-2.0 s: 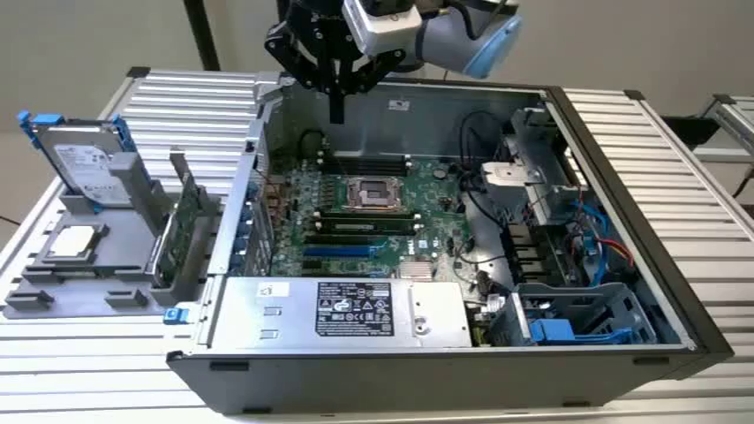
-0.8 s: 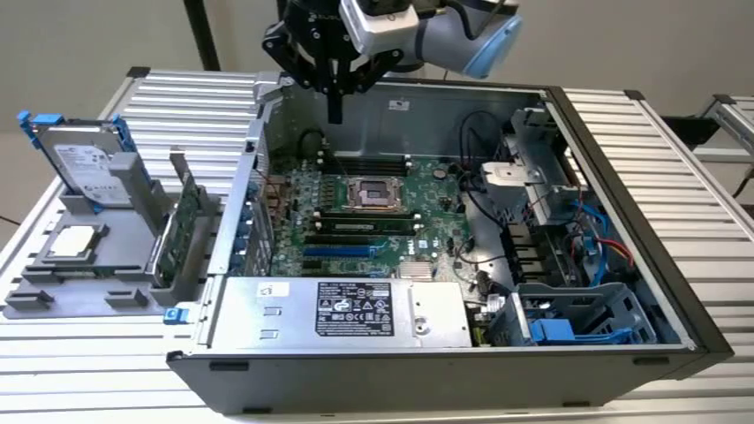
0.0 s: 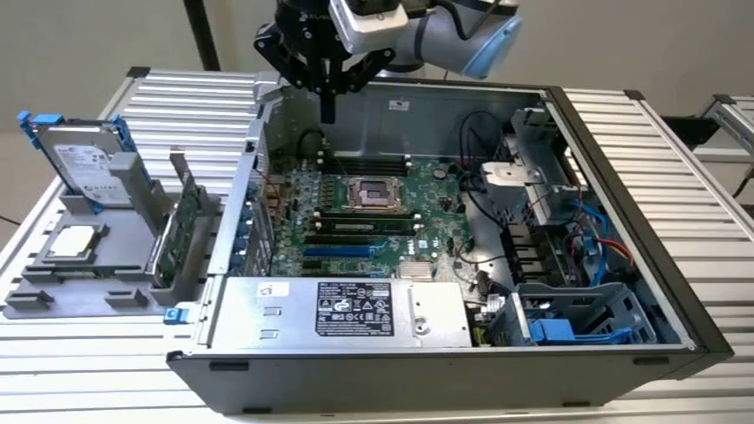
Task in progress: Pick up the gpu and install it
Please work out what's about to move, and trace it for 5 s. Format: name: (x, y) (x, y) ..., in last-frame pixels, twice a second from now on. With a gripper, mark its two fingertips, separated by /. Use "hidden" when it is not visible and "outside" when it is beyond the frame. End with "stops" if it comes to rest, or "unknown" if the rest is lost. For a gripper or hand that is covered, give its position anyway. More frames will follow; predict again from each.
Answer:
gripper: (329, 118)/(329, 118) (324, 118)/(324, 118) (319, 118)/(319, 118) (315, 118)/(315, 118) (311, 118)/(311, 118) (306, 118)/(306, 118) (298, 118)/(298, 118) (289, 118)/(289, 118) (280, 117)/(280, 117) (270, 118)/(270, 118) (265, 118)/(265, 118)

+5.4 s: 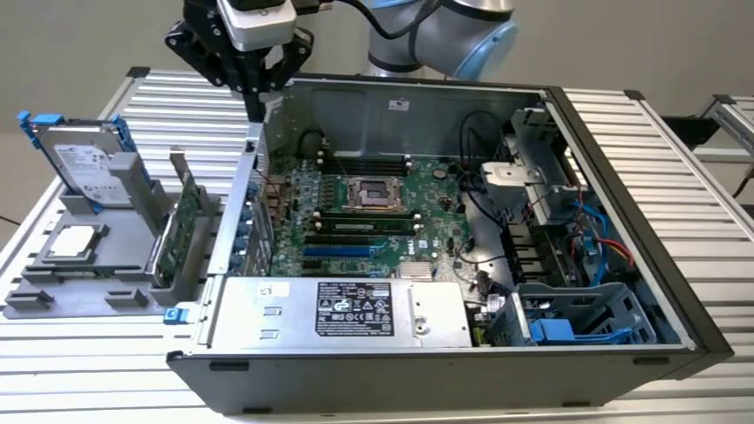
gripper: (258, 118)/(258, 118) (249, 118)/(249, 118) (242, 119)/(242, 119) (235, 119)/(235, 119) (223, 119)/(223, 119) (215, 119)/(215, 119) (206, 119)/(206, 119) (198, 120)/(198, 120) (189, 120)/(189, 120) (180, 120)/(180, 120) (172, 120)/(172, 120)

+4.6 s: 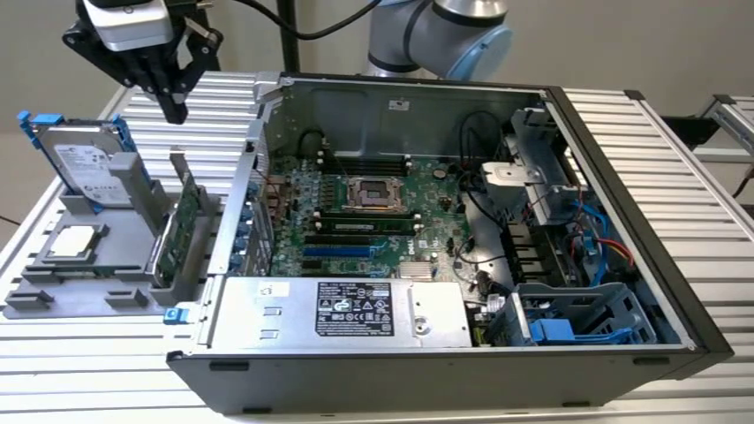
gripper: (179, 120)/(179, 120) (170, 120)/(170, 120) (161, 120)/(161, 120) (153, 120)/(153, 120) (144, 120)/(144, 120) (135, 120)/(135, 120) (127, 120)/(127, 120) (127, 121)/(127, 121) (127, 120)/(127, 120) (127, 120)/(127, 120) (165, 112)/(76, 107)

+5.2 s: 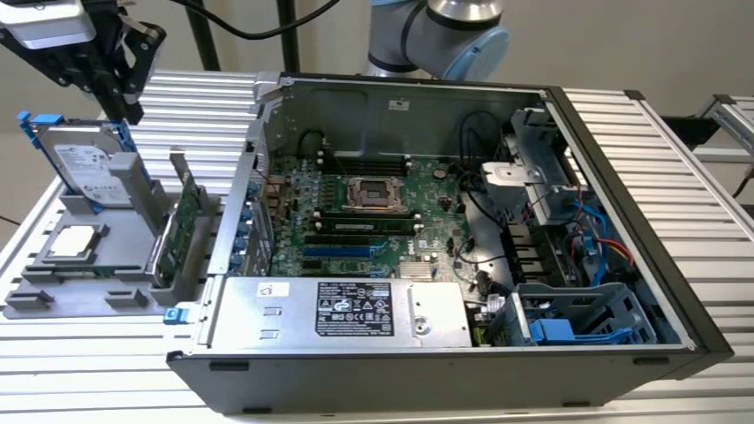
gripper: (165, 112)/(76, 107) (165, 112)/(76, 107) (166, 113)/(77, 108) (169, 114)/(80, 109) (170, 116)/(82, 111) (172, 118)/(84, 113) (173, 119)/(85, 115) (174, 121)/(86, 116) stops

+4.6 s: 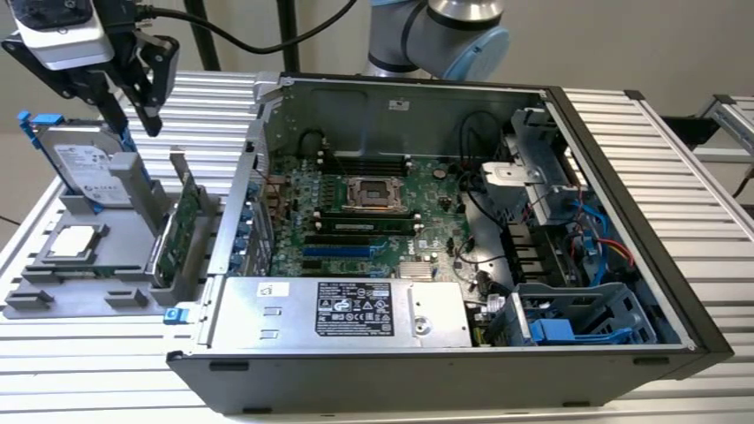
gripper: (176, 124)/(89, 120) (176, 126)/(90, 121) (177, 127)/(91, 123) (178, 129)/(91, 125) (179, 132)/(93, 128) (179, 135)/(94, 131) (179, 136)/(94, 131) (180, 137)/(94, 133) (180, 140)/(94, 136) (180, 145)/(94, 141) (180, 150)/(95, 146)

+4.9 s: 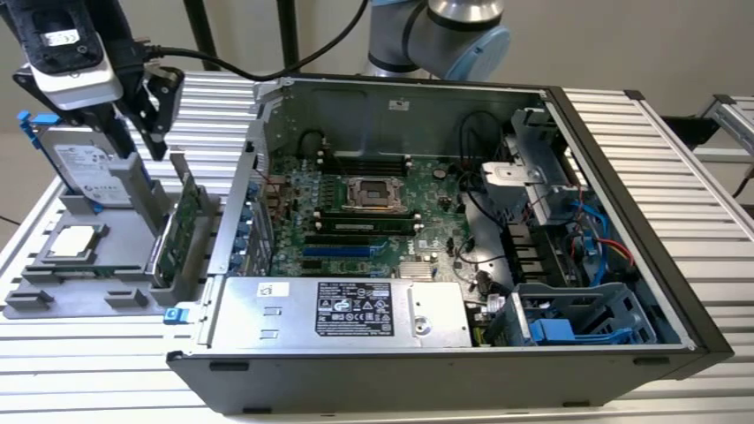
gripper: (180, 149)/(95, 145) (181, 154)/(97, 150) (182, 158)/(98, 154) (183, 162)/(100, 158) (183, 167)/(100, 163) (184, 172)/(101, 169) (184, 176)/(101, 174) (184, 179)/(100, 178) (183, 182)/(100, 180) (184, 184)/(101, 183) (184, 187)/(102, 186)

